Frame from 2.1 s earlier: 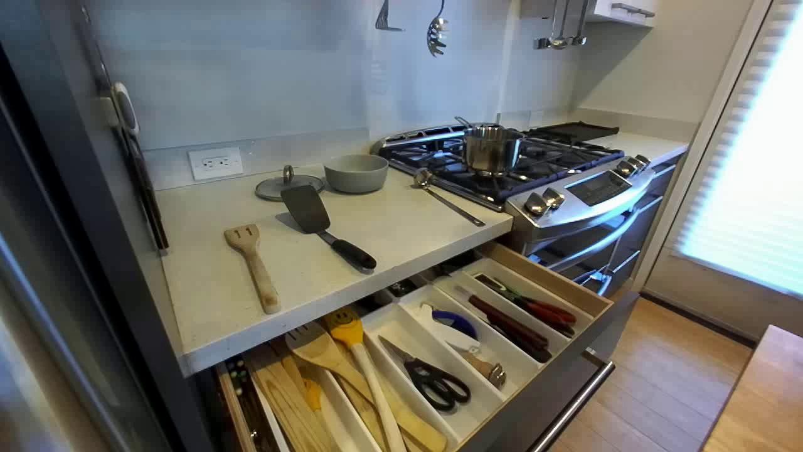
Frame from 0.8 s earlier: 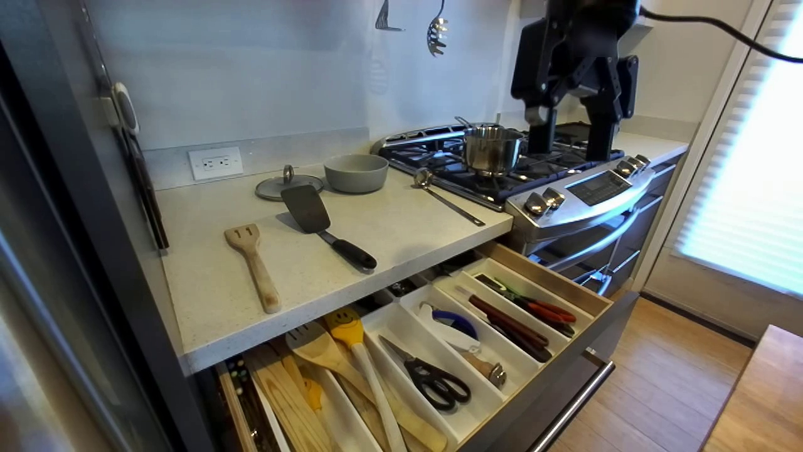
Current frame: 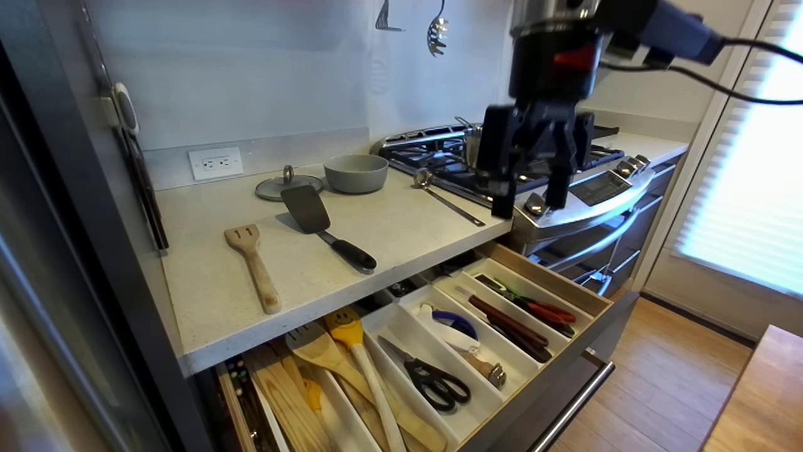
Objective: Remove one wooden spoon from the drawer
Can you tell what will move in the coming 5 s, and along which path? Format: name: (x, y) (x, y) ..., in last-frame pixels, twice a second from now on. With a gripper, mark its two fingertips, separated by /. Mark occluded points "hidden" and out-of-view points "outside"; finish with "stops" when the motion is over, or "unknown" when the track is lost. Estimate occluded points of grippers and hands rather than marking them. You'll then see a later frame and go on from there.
yellow spatula with white handle: (366, 373) (366, 373) (366, 373) (366, 373) (366, 373) (366, 374) (367, 377) (379, 377) (422, 379) (464, 386) (461, 399)
utensil drawer with white organizer: (424, 364) (424, 364) (424, 364) (424, 364) (424, 364) (424, 364) (423, 363) (425, 365) (427, 367) (433, 371) (438, 374)
gripper: (552, 209)/(504, 220) (493, 314)/(448, 343) (468, 343)/(422, 372) (442, 333)/(398, 359) (395, 352)/(358, 373) (371, 372)/(358, 379) (368, 363)/(358, 367) (369, 359)/(359, 361) (421, 386)/(409, 385) (471, 330)/(459, 328) (475, 306)/(455, 304)

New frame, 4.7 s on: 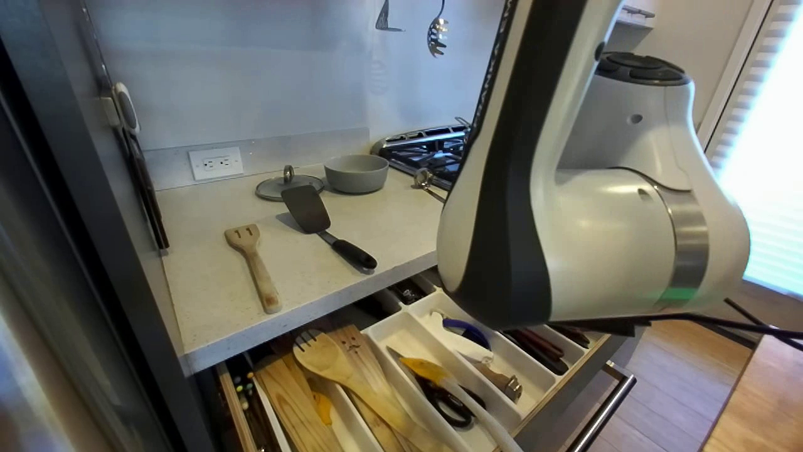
yellow spatula with white handle: (460, 398) (462, 399) (462, 399) (462, 399) (461, 399) (458, 398) (455, 397) (429, 384) (413, 359) (427, 311) (472, 250)
gripper: (491, 305)/(480, 303) (435, 308)/(396, 306) (417, 360)/(338, 355) (525, 413)/(453, 417) (522, 407)/(455, 417) (491, 405)/(449, 416) (468, 418)/(457, 421) (439, 386)/(428, 387) (410, 355)/(398, 353) (417, 305)/(406, 303) (474, 245)/(465, 244)

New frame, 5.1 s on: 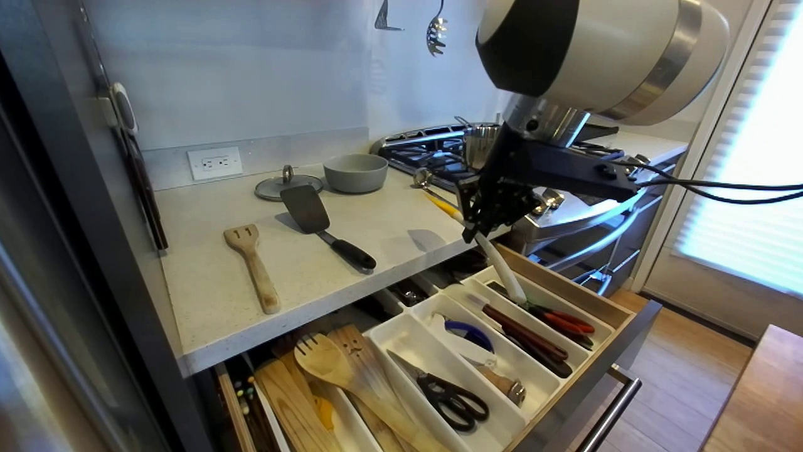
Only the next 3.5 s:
yellow spatula with white handle: (479, 241) (488, 203) (491, 201) (454, 194) (426, 192) (415, 198) (412, 213) (412, 226)
gripper: (476, 241)/(467, 240) (488, 204)/(481, 205) (491, 203)/(485, 205) (439, 198)/(432, 199) (431, 199)/(424, 199) (420, 203)/(413, 202) (418, 203)/(396, 198) unknown

